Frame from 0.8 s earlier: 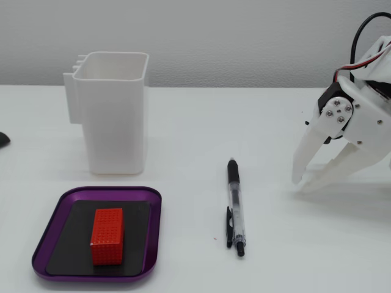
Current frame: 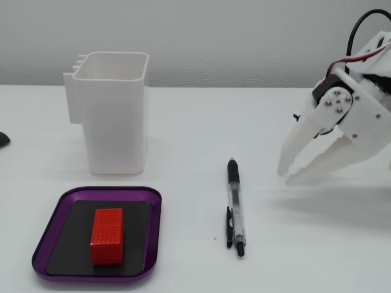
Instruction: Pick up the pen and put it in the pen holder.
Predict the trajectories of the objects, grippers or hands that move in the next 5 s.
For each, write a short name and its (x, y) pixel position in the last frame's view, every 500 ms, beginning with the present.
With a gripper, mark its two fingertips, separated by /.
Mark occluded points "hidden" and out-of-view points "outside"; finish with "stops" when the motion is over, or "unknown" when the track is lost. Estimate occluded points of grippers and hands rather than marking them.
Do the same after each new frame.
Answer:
black and clear click pen: (236, 206) (236, 206) (236, 206) (236, 206) (236, 206) (236, 206) (238, 206) (254, 203) (234, 129) (151, 15) (84, 19)
white robot gripper: (280, 175)/(287, 184) (249, 179)/(288, 181) (217, 186)/(275, 188) (201, 203)/(256, 207) (206, 215)/(256, 217) (207, 211)/(254, 213) (222, 209)/(254, 212) (245, 205)/(266, 207) (231, 129)/(245, 134) (186, 22)/(197, 33) outside

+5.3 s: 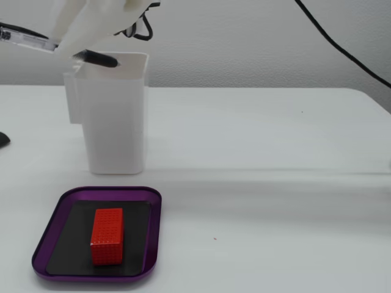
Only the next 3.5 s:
black and clear click pen: (55, 47) (77, 69) (81, 82) stops
white robot gripper: (53, 42)/(59, 55) (62, 52)/(70, 65) outside outside (301, 27)/(320, 50) (282, 139)/(304, 159) (292, 168)/(305, 182) (298, 186)/(305, 195)

